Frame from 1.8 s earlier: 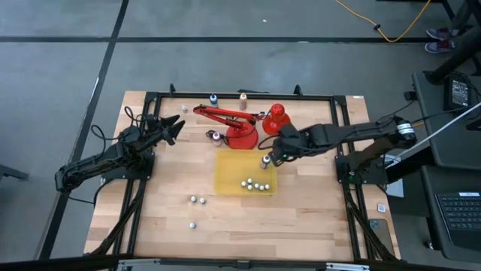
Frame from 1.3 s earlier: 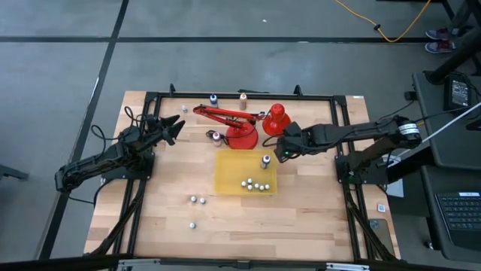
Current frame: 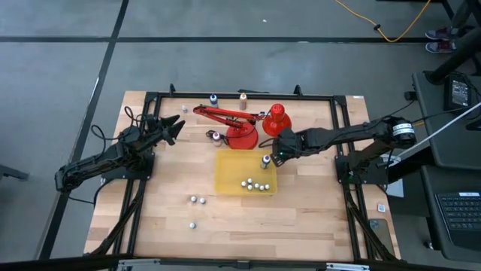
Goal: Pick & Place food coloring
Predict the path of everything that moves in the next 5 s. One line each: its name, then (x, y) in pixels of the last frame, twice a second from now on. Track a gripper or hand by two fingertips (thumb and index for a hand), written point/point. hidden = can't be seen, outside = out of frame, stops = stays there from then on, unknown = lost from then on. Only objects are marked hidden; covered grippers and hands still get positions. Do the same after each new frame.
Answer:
robot's right gripper: (280, 152)/(289, 147) (284, 152)/(289, 149) (293, 153)/(297, 149) (298, 156)/(302, 151) (278, 164)/(280, 158) (254, 159)/(256, 153) (248, 159)/(250, 153) (252, 160)/(253, 154) (252, 160)/(254, 155) (254, 162)/(257, 154) (249, 159)/(253, 148)

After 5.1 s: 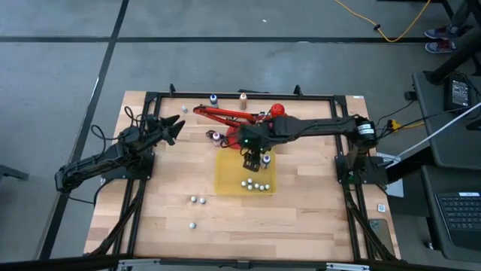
robot's right gripper: (247, 157)/(250, 146) (226, 149)/(231, 132) (223, 131)/(230, 113) (253, 152)/(258, 136) (293, 190)/(285, 172) (309, 196)/(298, 179) (313, 187)/(304, 171) (305, 155)/(308, 142) (305, 148)/(311, 136) stops

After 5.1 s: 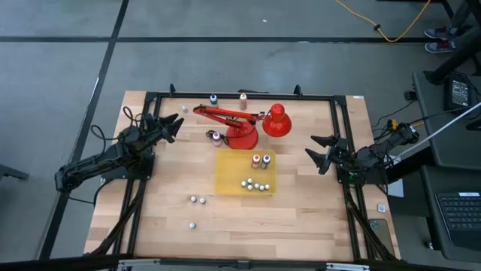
human hand: outside outside outside outside (141, 262)/(128, 242) (153, 243)/(151, 219) (162, 232)/(162, 215) (167, 232)/(168, 217) (169, 233)/(169, 218) (169, 233)/(169, 218) (156, 238)/(159, 221)
robot's left gripper: (178, 114)/(184, 118) (167, 105)/(176, 111) (153, 76)/(169, 82) (146, 64)/(164, 70) (157, 77)/(172, 82) (168, 90)/(181, 94) (176, 98)/(187, 102) (180, 105)/(188, 108) (180, 108)/(189, 111) (183, 108)/(188, 110) (183, 107)/(186, 107)

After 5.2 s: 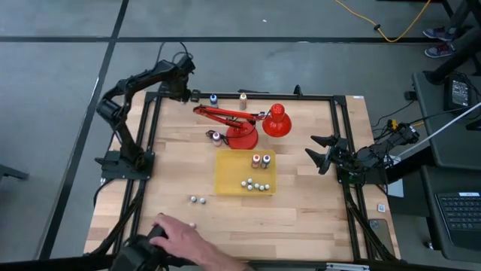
robot's left gripper: (182, 102)/(185, 102) (176, 86)/(179, 87) (174, 82)/(177, 83) (200, 80)/(203, 82) (232, 104)/(234, 107) (241, 140)/(242, 143) (243, 162)/(245, 165) (235, 174)/(236, 177) (235, 182)/(236, 184) stops

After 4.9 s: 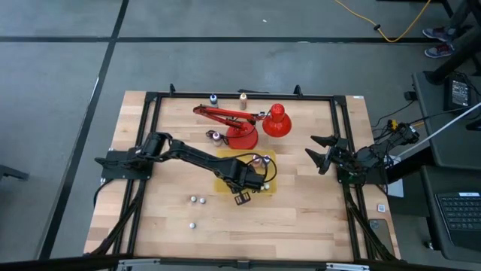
robot's left gripper: (237, 181)/(238, 185) (236, 179)/(238, 186) (231, 170)/(238, 183) (210, 169)/(218, 182) (187, 183)/(197, 194) (184, 205)/(194, 215) (187, 216)/(198, 225) (189, 221)/(200, 229) (192, 224)/(196, 226) (187, 220)/(190, 222) (174, 195)/(176, 197)

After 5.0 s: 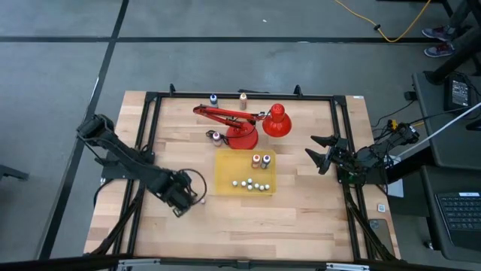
robot's left gripper: (174, 195)/(176, 197) (182, 168)/(183, 170) (210, 158)/(211, 161) (232, 160)/(233, 163) (237, 170)/(238, 173) (239, 175)/(240, 178) (239, 172)/(240, 178) (238, 168)/(240, 176) (228, 159)/(235, 169) (200, 166)/(213, 173) (189, 183)/(202, 187)

